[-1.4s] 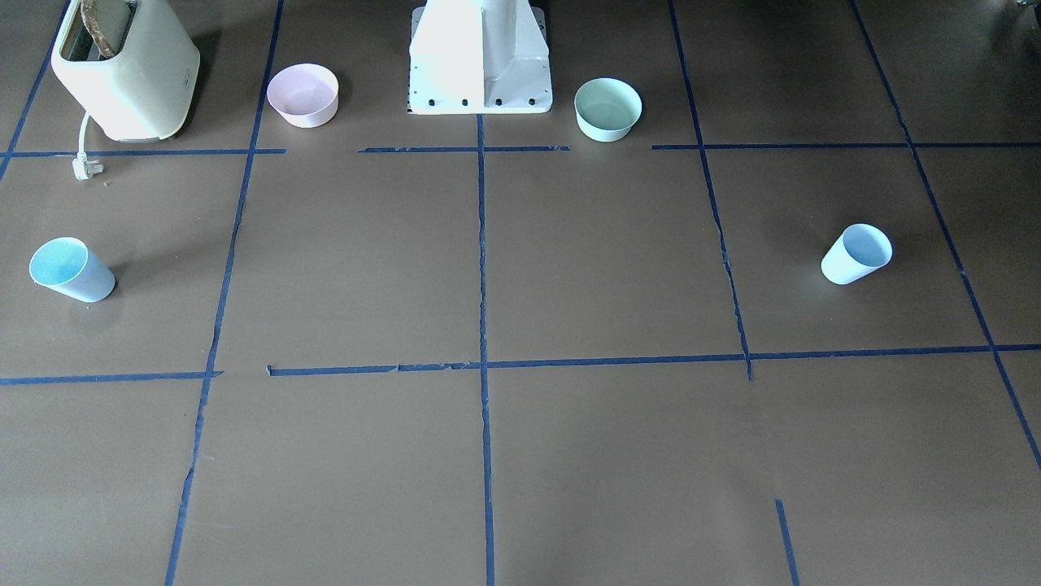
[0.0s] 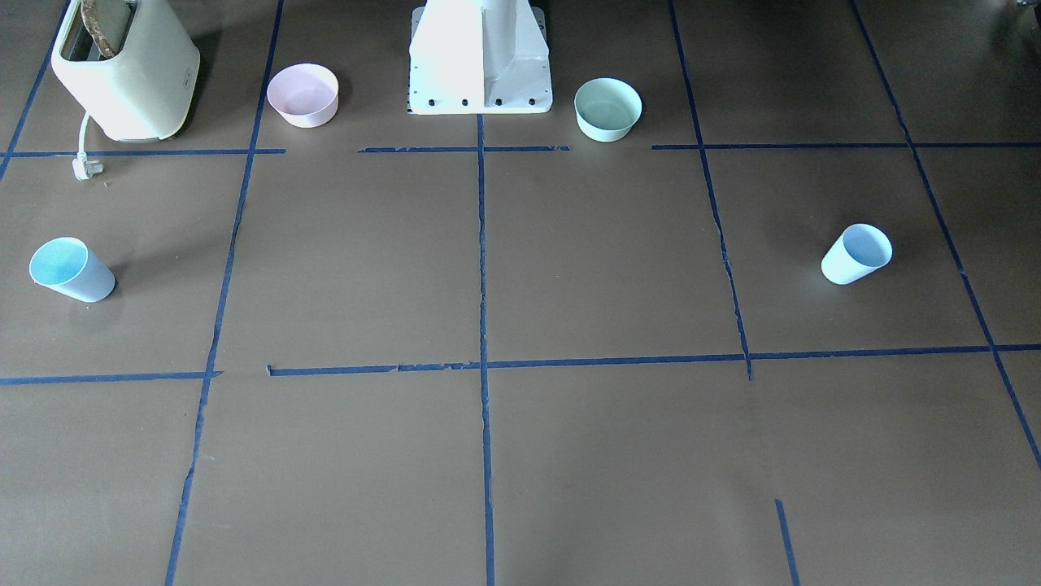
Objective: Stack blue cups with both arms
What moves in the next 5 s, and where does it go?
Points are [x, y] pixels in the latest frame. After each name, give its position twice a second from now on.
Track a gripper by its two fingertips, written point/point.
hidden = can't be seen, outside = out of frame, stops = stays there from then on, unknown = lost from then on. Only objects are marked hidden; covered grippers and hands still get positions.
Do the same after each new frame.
pale blue cup: [856, 254] [856, 254] [856, 254] [856, 254] [855, 254] [848, 251] [842, 249] [822, 247] [682, 241] [614, 246] [547, 251]
robot's left gripper: outside outside/[1038, 178] [995, 199]/[942, 200] [941, 226]/[891, 228] [923, 240]/[873, 242] [900, 245]/[853, 246] [878, 248]/[856, 248] [845, 248]/[843, 249] [705, 240]/[703, 241] [522, 234]/[520, 235] [495, 250]/[493, 250]

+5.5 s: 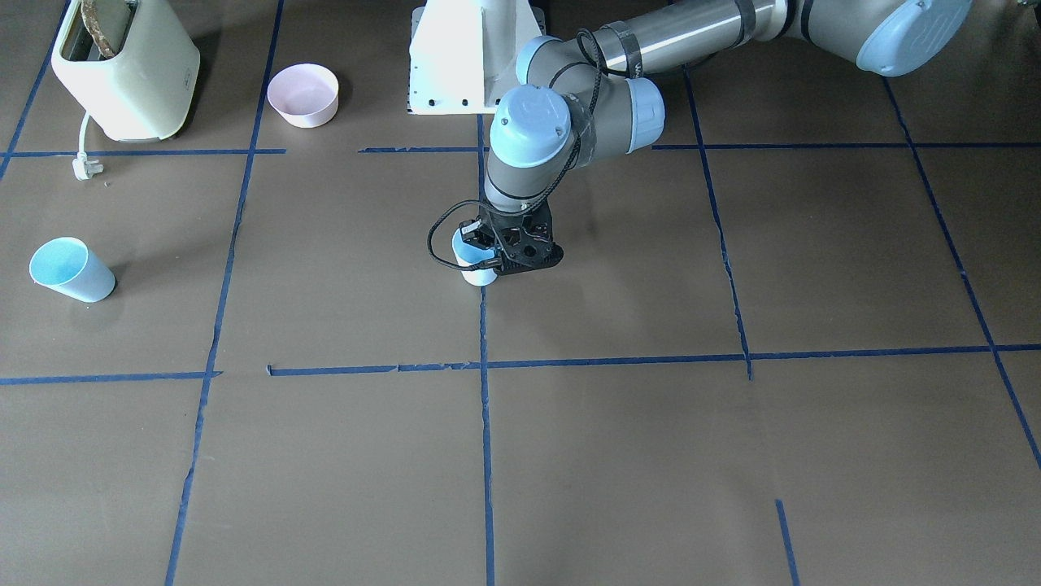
light blue cup: [72, 269] [72, 269] [72, 269] [72, 269] [72, 269] [72, 269] [72, 269] [72, 268] [76, 264] [83, 258] [115, 247]
robot's left gripper: [501, 250]/[499, 251] [516, 249]/[492, 252] [531, 240]/[476, 248] [590, 205]/[532, 213] [683, 155]/[622, 158] [722, 135]/[661, 137] [728, 133]/[667, 135] [728, 131]/[668, 133] [729, 130]/[668, 133] [736, 123]/[676, 125] [783, 134]/[721, 133]
robot's right gripper: outside outside outside outside outside [29, 254]/outside [73, 262]/[19, 262] [73, 266]/[26, 265] [65, 270]/[46, 270] [67, 264]/[65, 264] [99, 251]/[97, 251]

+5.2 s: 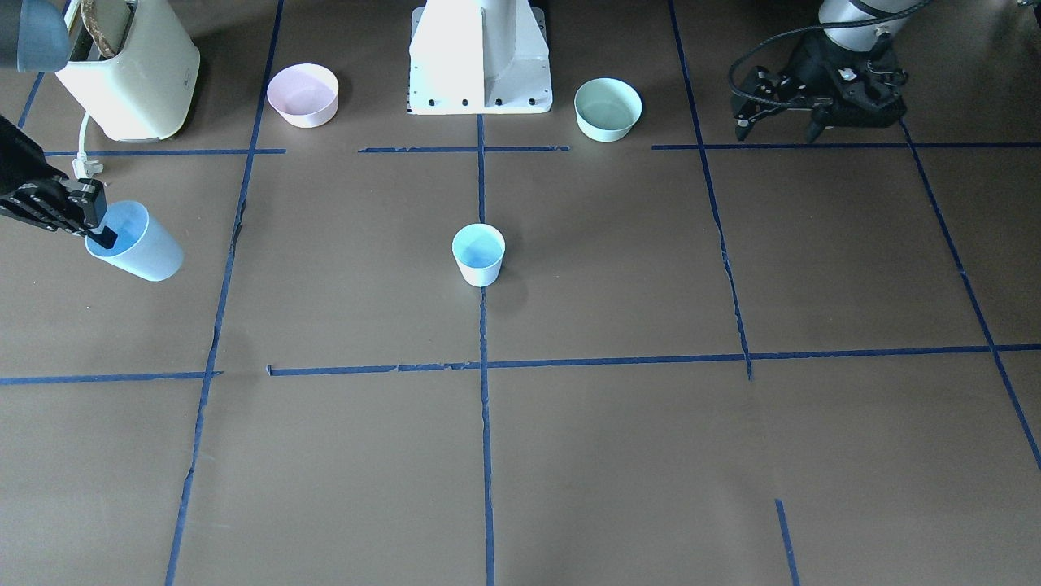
light blue cup: [133, 241] [266, 226] [398, 211] [465, 205] [471, 207] [475, 213] [475, 227] [475, 241] stops
robot's left gripper: [830, 147]/[765, 144] [941, 190]/[871, 186] [1017, 239]/[947, 229] [1037, 250]/[968, 239] [1037, 250]/[969, 240] [1037, 250]/[969, 240] outside/[982, 239] outside/[1014, 238] outside outside outside
robot's right gripper: [146, 241]/[144, 241] [325, 216]/[323, 216] [426, 202]/[424, 202] [451, 212]/[449, 212] [455, 212]/[451, 213] [474, 209]/[432, 212] [437, 215]/[372, 218] [264, 236]/[187, 243] [24, 251]/outside outside outside

